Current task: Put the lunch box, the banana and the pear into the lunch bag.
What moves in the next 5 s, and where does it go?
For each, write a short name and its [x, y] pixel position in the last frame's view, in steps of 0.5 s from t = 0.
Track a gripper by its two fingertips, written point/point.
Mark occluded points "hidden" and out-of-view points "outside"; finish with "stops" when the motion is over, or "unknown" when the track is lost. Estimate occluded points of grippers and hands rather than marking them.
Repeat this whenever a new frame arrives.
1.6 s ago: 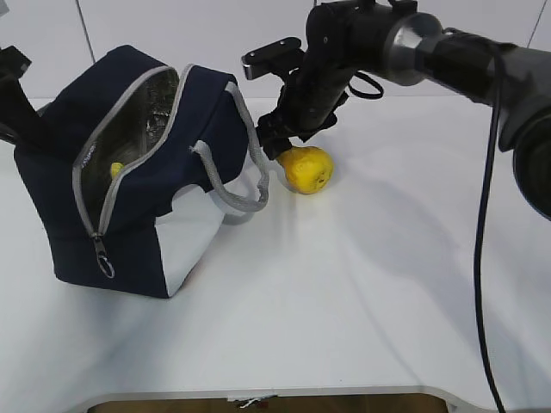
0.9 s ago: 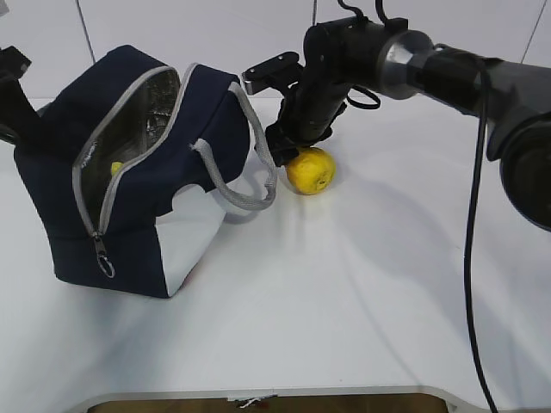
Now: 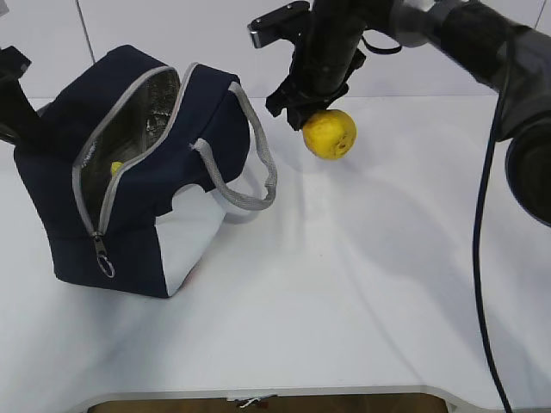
navy lunch bag: [138, 172] [144, 169] [151, 166] [153, 165] [151, 164] [151, 163] [151, 163] [158, 163] [180, 158] [252, 138] [263, 159]
yellow pear: [328, 133] [269, 106] [210, 79] [183, 89] [178, 125] [175, 148] [175, 148] [178, 149] [194, 146] [260, 131] [266, 145]
yellow banana: [119, 185] [123, 187] [128, 190] [133, 190] [139, 188] [143, 187] [143, 187] [149, 185] [158, 183] hidden hidden
robot's left gripper: [44, 145]/[44, 145] [57, 136]/[57, 136] [84, 109]/[84, 109] [84, 109]/[84, 109] [84, 109]/[84, 109] [82, 110]/[82, 110] [82, 110]/[82, 110] [82, 111]/[82, 111] [130, 107]/[130, 107] [215, 87]/[215, 87] [231, 116]/[231, 116]
robot's right gripper: [298, 121]/[314, 111] outside outside/[214, 4] [149, 49]/[168, 61] [135, 39]/[171, 61] [214, 10]/[257, 24] [217, 91]/[259, 103] [223, 130]/[238, 135] [263, 111]/[264, 111] [303, 70]/[305, 70] [311, 97]/[313, 97]

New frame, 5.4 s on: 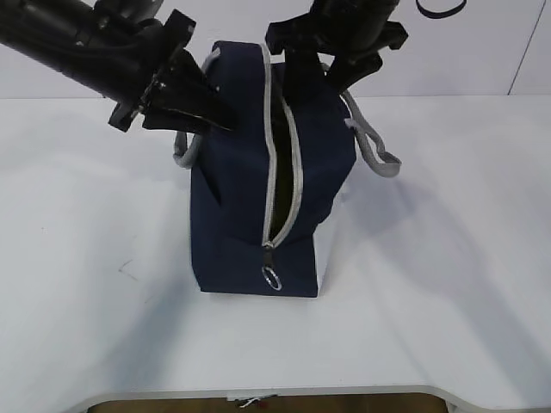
robot's left gripper: [228, 130]/[237, 121] [190, 142]/[211, 119] [148, 138]/[173, 119] [71, 85]/[96, 75] outside/[8, 12] outside/[1, 7] outside/[0, 8] outside/[13, 20] outside/[21, 27] stops
robot's right gripper: [289, 96]/[326, 93] [285, 30]/[333, 32] outside outside [419, 106]/[464, 95] [371, 167]/[407, 141] [297, 244]/[336, 221] [312, 244]/[347, 222] [288, 287]/[319, 261] [268, 302]/[298, 274] [253, 304]/[283, 277]

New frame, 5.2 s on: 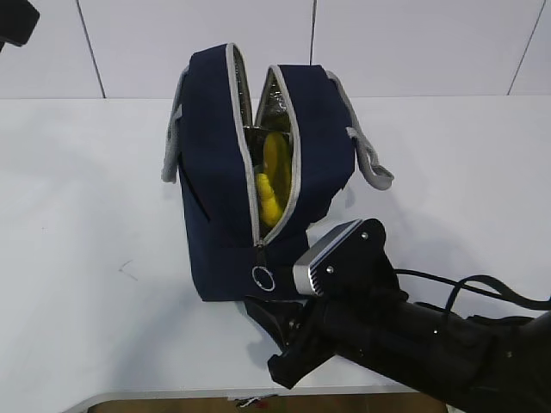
navy lunch bag: [261, 176] [261, 176] [261, 176] [261, 176] [261, 176] [261, 176] [261, 176] [261, 176] [261, 176] [266, 175] [247, 171]
robot's left gripper: outside/[22, 27] outside/[22, 27] outside/[21, 27] outside/[21, 27] outside/[21, 28] [0, 35]/[21, 28] [1, 34]/[21, 27] [11, 121]/[31, 120] [37, 232]/[54, 239] [81, 255]/[105, 269] [116, 226]/[140, 240]
robot's right gripper: [253, 304]/[282, 277] [243, 316]/[271, 286] [245, 306]/[271, 280] [254, 300]/[275, 282] [257, 292]/[271, 279] [265, 283]/[268, 281] [270, 281]/[270, 280] [277, 274]/[277, 273] [285, 245]/[286, 244] [284, 179]/[285, 178] [239, 116]/[241, 115]

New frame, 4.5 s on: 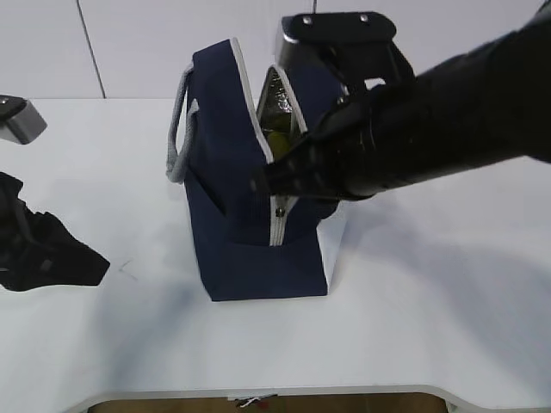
navy lunch bag: [267, 175] [247, 171] [231, 170] [227, 178] [224, 182] [219, 186] [211, 190] [203, 192] stops
robot's left gripper: [81, 257]/[103, 269] [115, 227]/[139, 241] [124, 190]/[148, 206] [128, 191]/[152, 207] [141, 213]/[164, 226] [156, 222]/[156, 222] [140, 216]/[140, 216] [122, 192]/[122, 192] [123, 204]/[123, 204] stops
robot's right gripper: [285, 182]/[286, 181] [242, 119]/[243, 119] [202, 84]/[203, 84] [194, 137]/[195, 137] [189, 135]/[190, 135] [185, 132]/[186, 132] [178, 84]/[179, 83] [168, 108]/[170, 108] [163, 69]/[164, 68] [208, 34]/[209, 34] [236, 24]/[237, 24]

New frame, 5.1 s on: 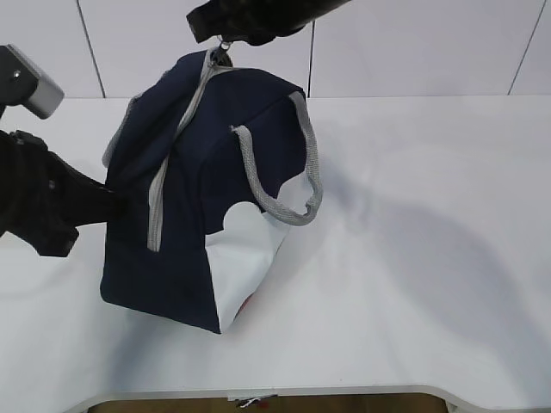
navy lunch bag: [202, 191] [202, 198] [201, 203] [198, 205] [190, 206] [174, 209] [163, 216] [153, 222] [142, 231] [135, 232] [133, 232]
robot's left gripper: [122, 203]/[123, 203] [127, 215]/[131, 219] [109, 148]/[138, 156] [132, 106]/[160, 106] [146, 141]/[164, 140] [127, 135]/[128, 135] [105, 164]/[106, 165] [105, 163]/[105, 164] [87, 155]/[88, 156] [77, 143]/[78, 144] [76, 143]/[77, 144]
robot's right gripper: [236, 25]/[237, 25] [226, 35]/[227, 35] [217, 69]/[218, 68] [214, 74]/[216, 74] [214, 74]/[215, 74] [209, 65]/[210, 65] [211, 40]/[212, 40] [245, 57]/[246, 57] [246, 98]/[247, 98] [247, 127]/[248, 127] [246, 142]/[247, 142]

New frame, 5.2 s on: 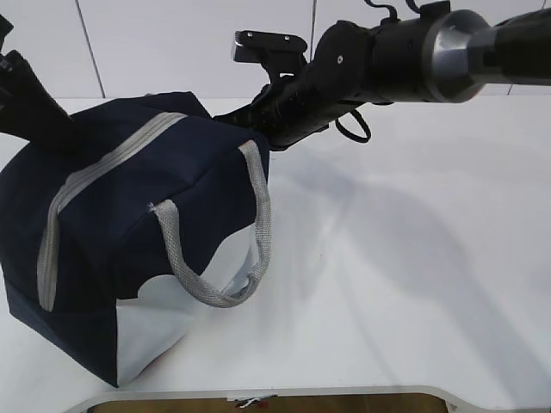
robot's left gripper: [76, 143]/[77, 144] [83, 145]/[84, 146] [109, 161]/[109, 162] [100, 156]/[109, 161] [72, 127]/[90, 133] [36, 110]/[62, 117] outside outside outside stops
robot's right gripper: [246, 143]/[247, 143] [237, 138]/[257, 136] [231, 86]/[264, 81] [241, 74]/[273, 63] [274, 72]/[305, 57] [287, 32]/[322, 17] outside [439, 55]/[482, 38] outside outside outside

